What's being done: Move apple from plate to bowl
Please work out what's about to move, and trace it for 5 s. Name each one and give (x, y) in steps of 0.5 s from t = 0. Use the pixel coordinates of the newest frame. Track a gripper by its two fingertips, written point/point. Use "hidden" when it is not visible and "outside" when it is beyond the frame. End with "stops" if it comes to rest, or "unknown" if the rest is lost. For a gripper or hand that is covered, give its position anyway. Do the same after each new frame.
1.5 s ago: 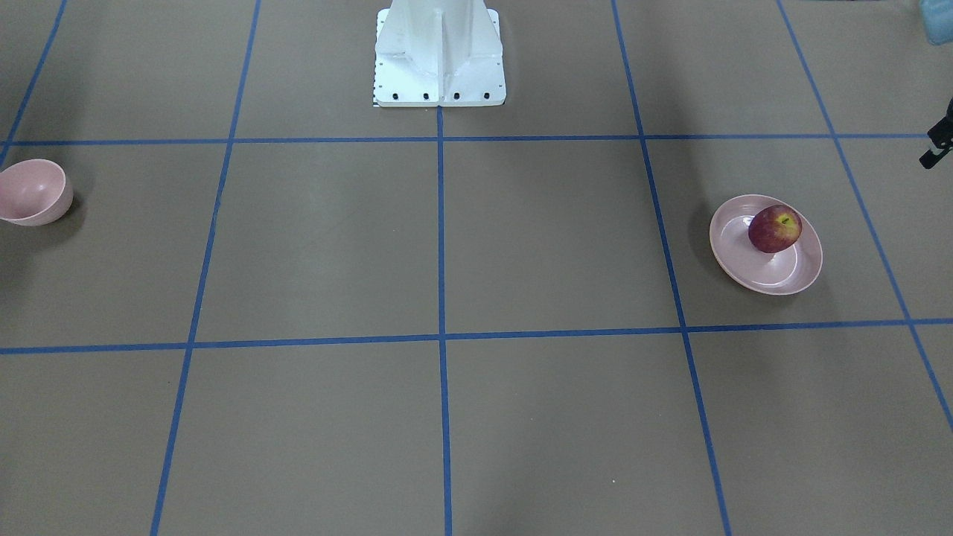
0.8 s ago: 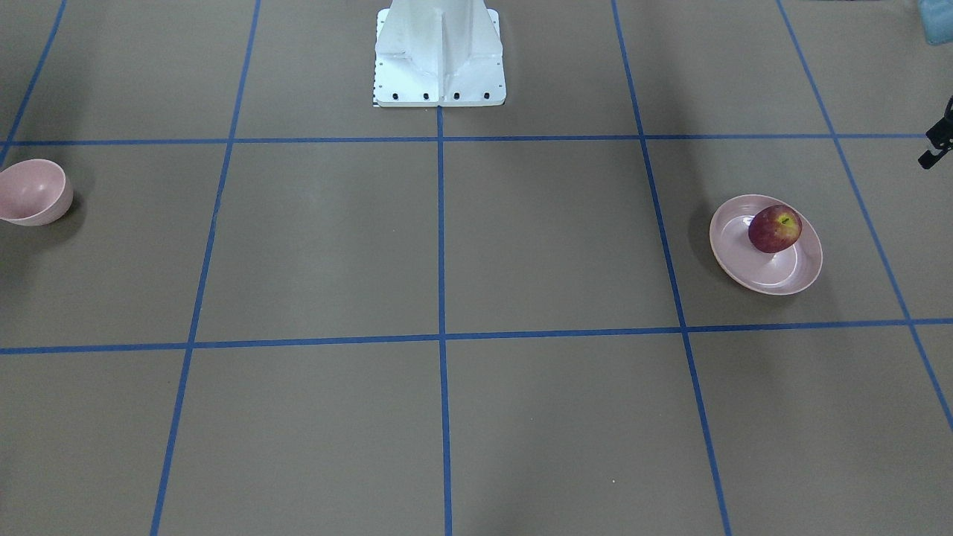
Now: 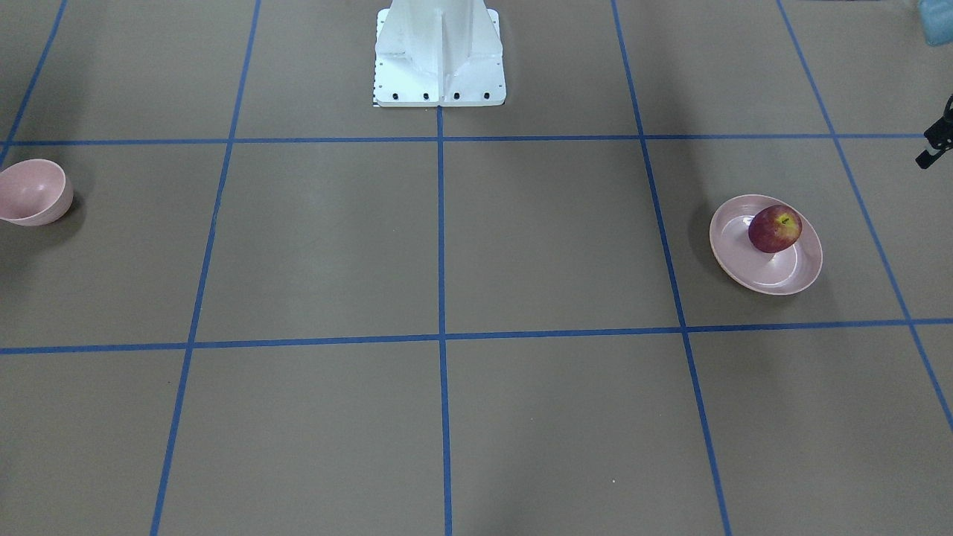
small pink bowl: (33, 192) (33, 192) (33, 192) (35, 190) (37, 190) (39, 189) (42, 189) (51, 189) (145, 192) (323, 202) (466, 212)
robot's right gripper: outside outside outside outside outside (13, 190)/outside (20, 198)/outside (21, 199)/(19, 199) (105, 209)/(103, 210) (334, 220)/(332, 220) (436, 217)/(434, 217)

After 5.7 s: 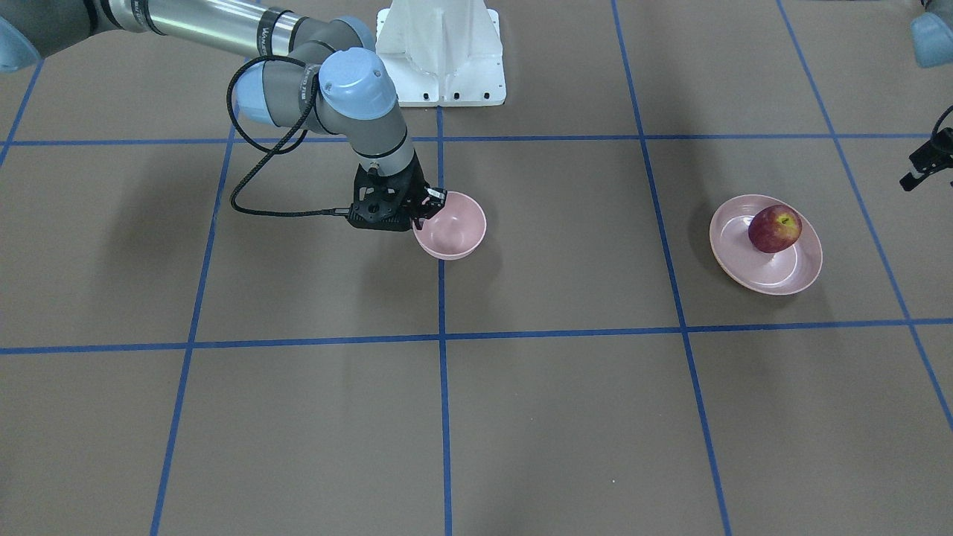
red apple: (774, 229) (774, 229) (774, 229) (745, 226) (684, 219) (622, 213) (548, 213) (453, 225) stops
robot's left gripper: outside/(905, 187) (881, 223)/(830, 221) (813, 229)/(764, 226) (803, 227)/(754, 224) (789, 225)/(748, 224) (712, 213)/(667, 213) (546, 202)/(501, 204) (482, 216)/(437, 217) (476, 214)/(432, 215) (478, 218)/(431, 219) (491, 208)/(439, 208)
robot's right gripper: (419, 227)/(416, 227) (416, 218)/(377, 215) (403, 218)/(353, 214) (400, 218)/(351, 214) (372, 222)/(323, 216) (216, 237)/(161, 237) (76, 235)/(14, 242) (47, 233)/outside stops

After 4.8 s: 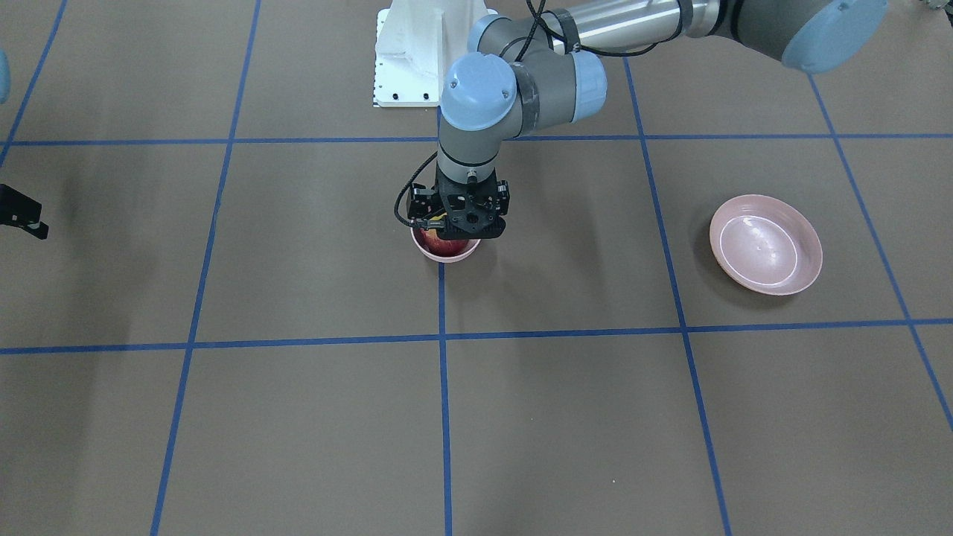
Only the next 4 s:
robot's left gripper: (482, 218)/(431, 218) (547, 186)/(495, 184) (737, 177)/(679, 168) (883, 199)/(822, 187) outside/(895, 192) outside/(908, 195) stops
robot's right gripper: (44, 233)/outside (35, 238)/outside (4, 244)/outside outside outside stops

